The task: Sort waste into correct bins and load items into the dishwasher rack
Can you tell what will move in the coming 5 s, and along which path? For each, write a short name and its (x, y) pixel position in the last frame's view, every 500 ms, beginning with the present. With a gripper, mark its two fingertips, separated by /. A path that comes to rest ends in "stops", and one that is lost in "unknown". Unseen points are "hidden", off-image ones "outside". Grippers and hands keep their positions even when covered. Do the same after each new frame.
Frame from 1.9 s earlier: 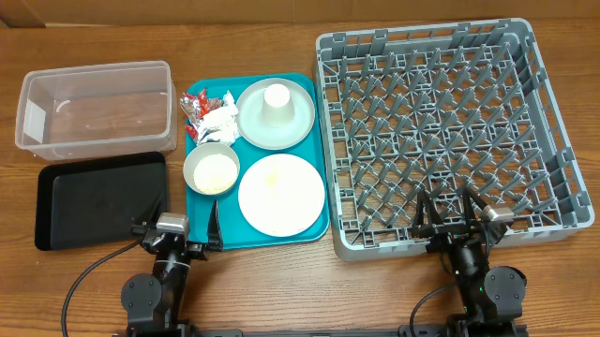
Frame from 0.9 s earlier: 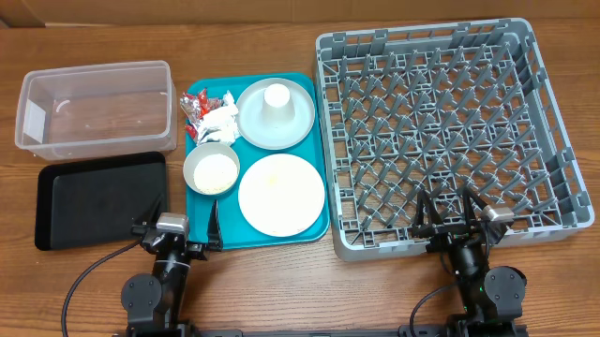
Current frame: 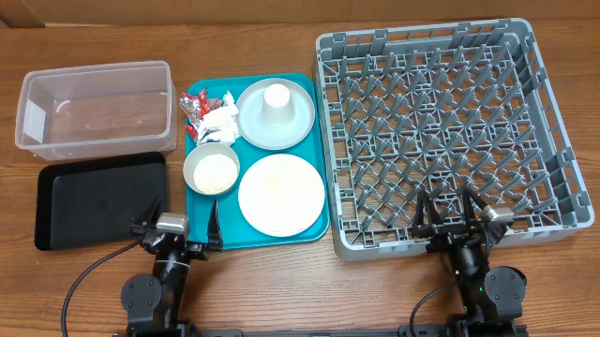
pink plastic fork: (292, 195) (292, 195) (292, 195) (292, 195) (292, 195) (292, 195) (292, 195) (293, 189) hidden (345, 131) (342, 142)
robot's left gripper: (164, 195)/(215, 201) (158, 192)/(212, 200) (143, 166)/(196, 158) (136, 152)/(191, 144) (74, 202)/(122, 167) (81, 199)/(129, 168) stops
robot's right gripper: (421, 191)/(463, 188) (418, 198)/(462, 188) (417, 146)/(465, 147) (347, 151)/(393, 146) (273, 186)/(306, 174) (284, 186)/(303, 181) (285, 195)/(296, 192) (296, 188)/(298, 187) (313, 140)/(314, 140) (342, 126)/(344, 126) (290, 151)/(306, 146)

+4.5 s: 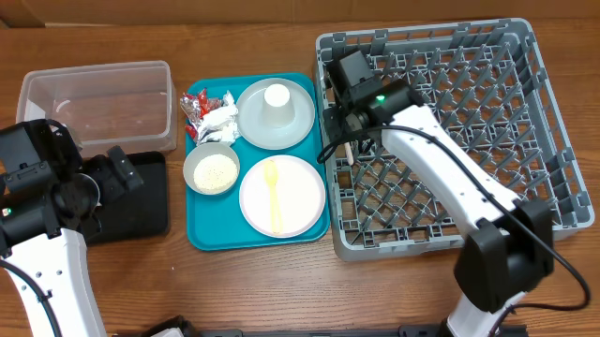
pink plastic fork: (345, 131) (342, 142) (340, 153) (338, 159) hidden hidden hidden (338, 159) stops
yellow plastic spoon: (274, 195) (274, 195) (274, 195) (282, 183) (302, 153) (321, 135) (336, 161) (352, 188) stops
robot's right gripper: (342, 126)/(344, 126) (290, 151)/(306, 146) (268, 194)/(288, 190) (274, 192)/(284, 191) (285, 182)/(288, 182) (337, 103)/(341, 102) (327, 130)/(352, 124) (264, 81)/(302, 69) (256, 94)/(292, 81) (259, 100)/(289, 89) (269, 99)/(294, 90)

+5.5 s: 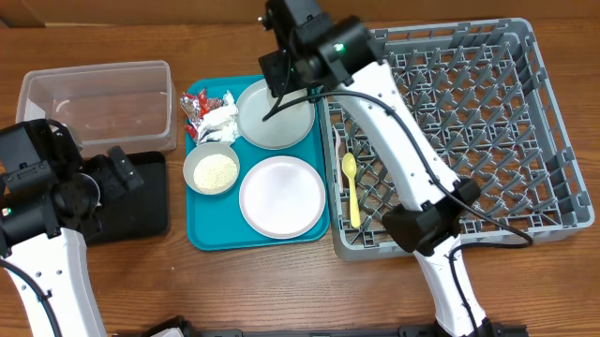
white cup: hidden (386, 74) (421, 53) (430, 97) (439, 140) (441, 159) (439, 162) (438, 165) stops
robot's right gripper: (275, 77)/(303, 67) (379, 51)/(409, 53) (426, 29)/(463, 34) (436, 104)/(468, 110) (439, 130)/(468, 138) (436, 138)/(467, 146) (438, 136)/(471, 145) (280, 163)/(309, 147) (238, 225)/(258, 210) (243, 218)/(252, 211) (253, 215)/(254, 214)

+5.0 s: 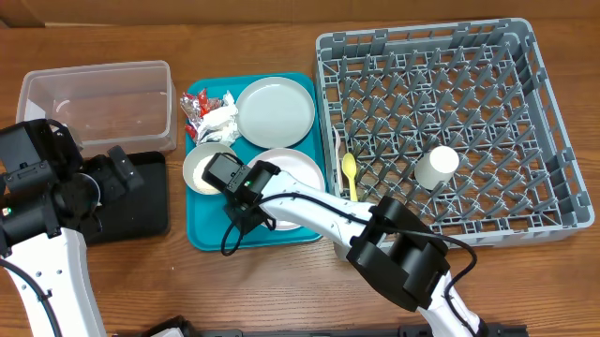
pale pink plate: (283, 189) (282, 183) (283, 139) (355, 61) (413, 69) (452, 73) (463, 76) (462, 79) (458, 79) (454, 86) (454, 88)
robot's right gripper: (253, 215)/(254, 214) (251, 206)/(251, 206) (238, 175)/(239, 175) (356, 97)/(356, 96) (432, 78)/(432, 78) (439, 85)/(439, 85) (459, 81)/(459, 81) (455, 86)/(455, 86) (454, 84)/(454, 84) (448, 89)/(454, 86) (431, 70)/(431, 70)

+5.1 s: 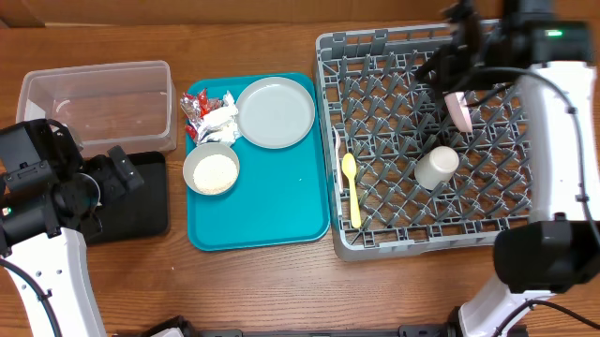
grey plate: (275, 113) (275, 113) (275, 113) (275, 113) (274, 112) (273, 111) (273, 113) (268, 101) (289, 61) (330, 9) (412, 57)
robot's right gripper: (413, 81)/(413, 81) (449, 95)/(449, 95) (395, 72)/(401, 72) (277, 137)/(288, 125) (279, 148)/(284, 132) (270, 159)/(273, 145) (272, 152)/(272, 152) (271, 146)/(272, 146) (251, 103)/(251, 102) (339, 45)/(339, 44) (396, 68)/(396, 68)

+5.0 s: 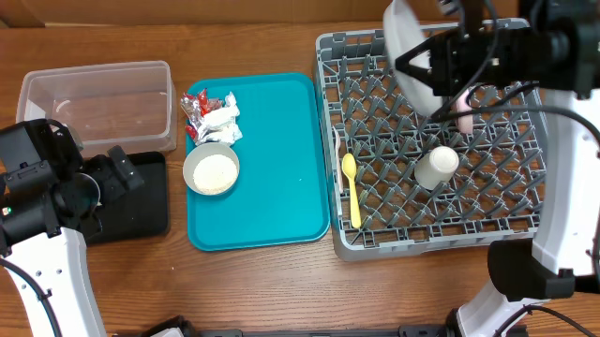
grey plate: (412, 57) (412, 70) (422, 72) (427, 83) (429, 90) (429, 91) (429, 90) (433, 84) stops
robot's left gripper: (85, 199)/(132, 168) (85, 199)/(132, 168) (85, 199)/(132, 168) (85, 199)/(132, 168) (85, 199)/(132, 168) (85, 199)/(132, 168) (85, 199)/(132, 168) (85, 199)/(132, 168) (85, 199)/(132, 168) (99, 199)/(142, 166) (158, 197)/(210, 184)
robot's right gripper: (396, 68)/(396, 68) (405, 69)/(405, 69) (420, 68)/(420, 68) (419, 77)/(419, 77) (422, 64)/(428, 63) (425, 61)/(426, 61) (405, 87)/(406, 87) (387, 77)/(402, 77) (289, 115)/(312, 107) (284, 105)/(329, 92) (410, 76)/(485, 58)

